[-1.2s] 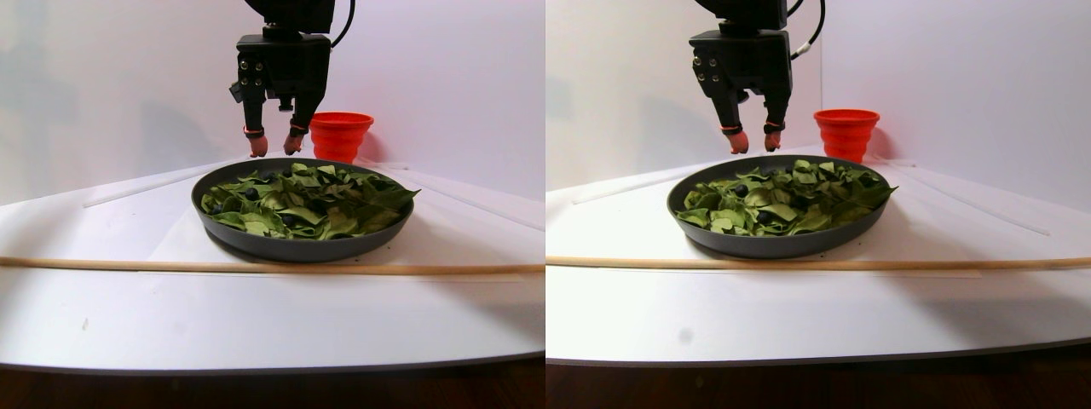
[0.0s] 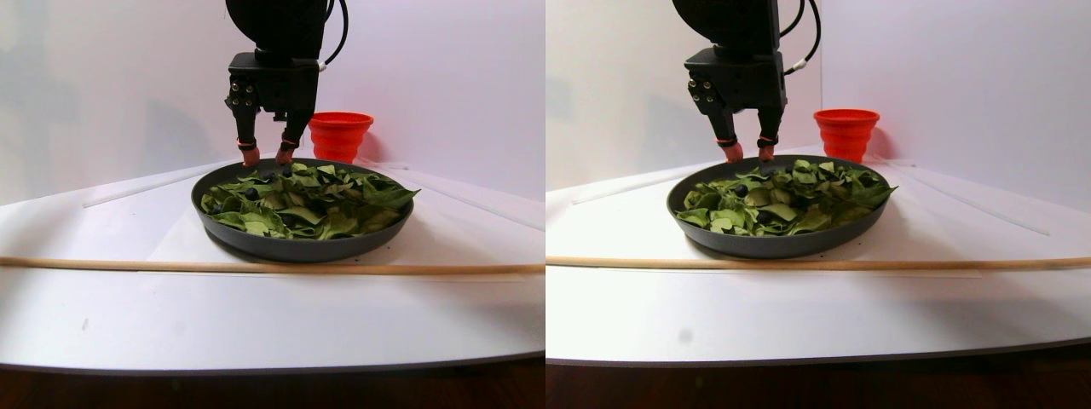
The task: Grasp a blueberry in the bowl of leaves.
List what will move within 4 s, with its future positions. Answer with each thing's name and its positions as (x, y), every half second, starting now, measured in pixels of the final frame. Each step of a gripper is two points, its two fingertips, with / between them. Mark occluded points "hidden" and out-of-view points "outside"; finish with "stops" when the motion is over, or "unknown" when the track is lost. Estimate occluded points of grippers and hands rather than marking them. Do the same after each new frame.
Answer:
black gripper with pink fingertips: (252, 165)/(283, 164) (246, 173)/(277, 171) (239, 181)/(271, 179) (239, 186)/(272, 184) stops

